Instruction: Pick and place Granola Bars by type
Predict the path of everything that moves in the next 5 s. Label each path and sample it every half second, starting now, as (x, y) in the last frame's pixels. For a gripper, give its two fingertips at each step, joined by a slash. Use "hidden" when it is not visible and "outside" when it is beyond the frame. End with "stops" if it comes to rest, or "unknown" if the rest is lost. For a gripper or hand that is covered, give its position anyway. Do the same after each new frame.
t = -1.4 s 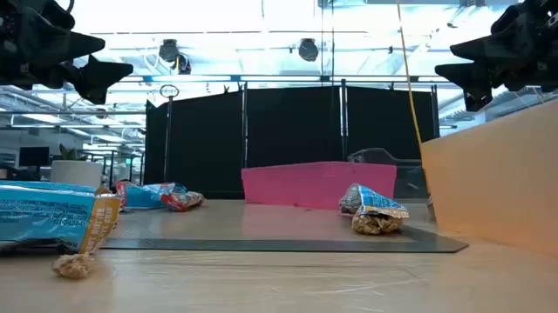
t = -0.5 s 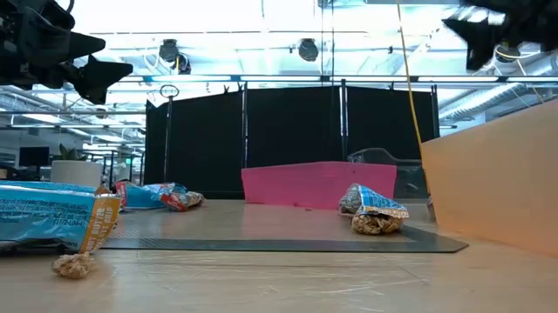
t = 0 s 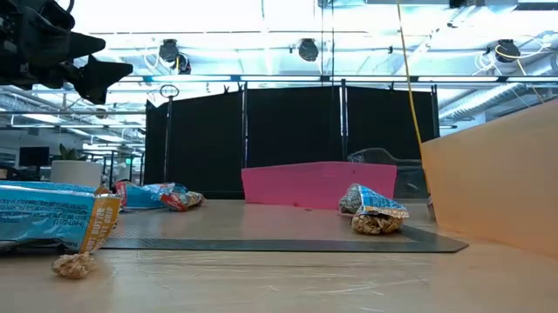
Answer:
robot's right gripper: outside outside (379, 24)/(371, 33) (460, 55)/(426, 55) (500, 65)/(461, 55) (516, 81)/(476, 73) (521, 121)/(478, 112) (532, 153)/(474, 143) (525, 180)/(471, 169) (539, 199)/(484, 189) (529, 208)/(479, 199)

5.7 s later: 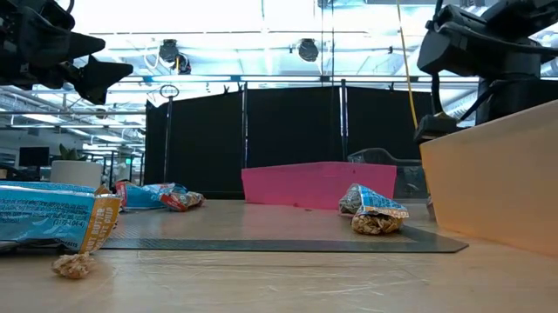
dark-wrapped granola bar: hidden hidden (452, 132) (427, 80) (404, 22) (396, 12) (390, 21) (389, 35) (405, 66) (410, 91) (416, 113)
robot's right gripper: (529, 212)/(503, 209) (510, 215)/(508, 215) (453, 152)/(453, 152) (407, 71)/(407, 71) outside outside outside (378, 35)/(378, 35) (396, 68)/(397, 68) (400, 87)/(400, 87) (412, 110)/(412, 110)

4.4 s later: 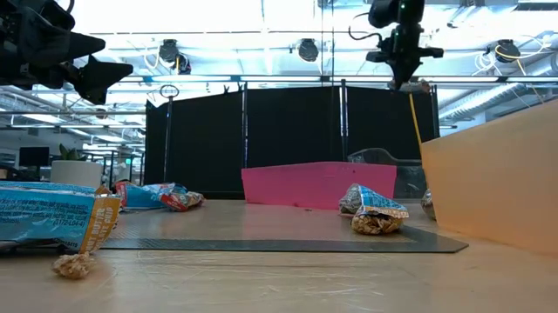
dark-wrapped granola bar: (409, 86) (415, 109) (421, 131) (427, 154) (433, 174) (436, 182) (437, 191) (437, 191) hidden hidden hidden
robot's right gripper: (400, 86)/(400, 86) (409, 104)/(409, 104) (419, 131)/(419, 131) (423, 153)/(423, 153) (434, 174)/(434, 174) (433, 178)/(438, 177) (426, 177)/(437, 175) (419, 166)/(432, 165) (393, 119)/(406, 120) (369, 61)/(378, 63) (350, 32)/(354, 36)

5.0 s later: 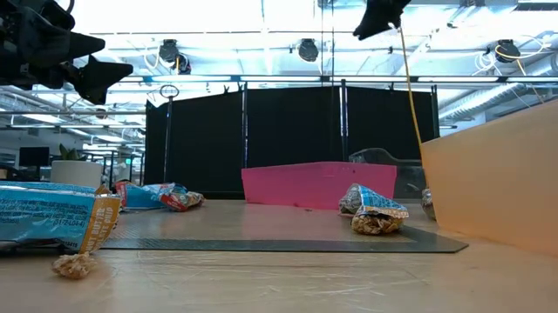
robot's right gripper: (350, 32)/(354, 36) (332, 12)/(331, 18) (320, 7)/(315, 15) outside/(312, 5) outside outside (291, 32)/(310, 41) (306, 77)/(331, 84) (304, 101)/(343, 106) (317, 133)/(359, 131) (326, 156)/(377, 152)

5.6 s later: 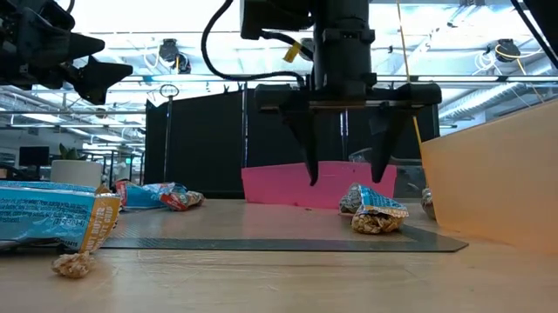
blue-wrapped granola bar: (373, 210) (373, 210) (374, 210) (376, 210) (365, 200) (349, 177) (363, 82) (407, 41) (404, 62) (406, 85) (405, 110)
robot's right gripper: (331, 178)/(387, 173) (335, 202)/(398, 194) (344, 204)/(408, 196) (360, 204)/(400, 198) (372, 202)/(375, 202) (349, 173)/(351, 173) (372, 72)/(372, 72) (411, 38)/(411, 38) (402, 62)/(402, 63) (410, 79)/(410, 80) (406, 110)/(406, 110)

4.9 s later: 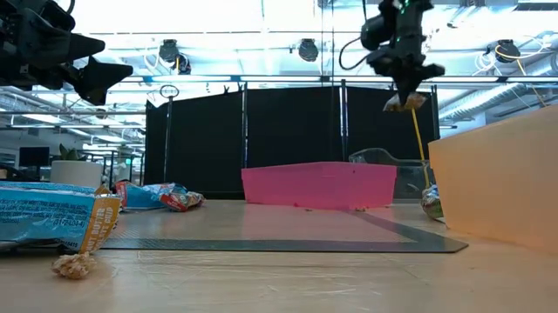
blue-wrapped granola bar: (405, 103) (405, 129) (411, 150) (414, 166) (416, 181) (417, 189) stops
robot's right gripper: (408, 100)/(408, 100) (405, 132)/(405, 132) (416, 143)/(416, 143) (420, 165)/(420, 164) (424, 177)/(424, 177) (430, 185)/(432, 184) (421, 171)/(429, 169) (411, 137)/(419, 137) (374, 98)/(381, 102) (342, 60)/(346, 67) outside

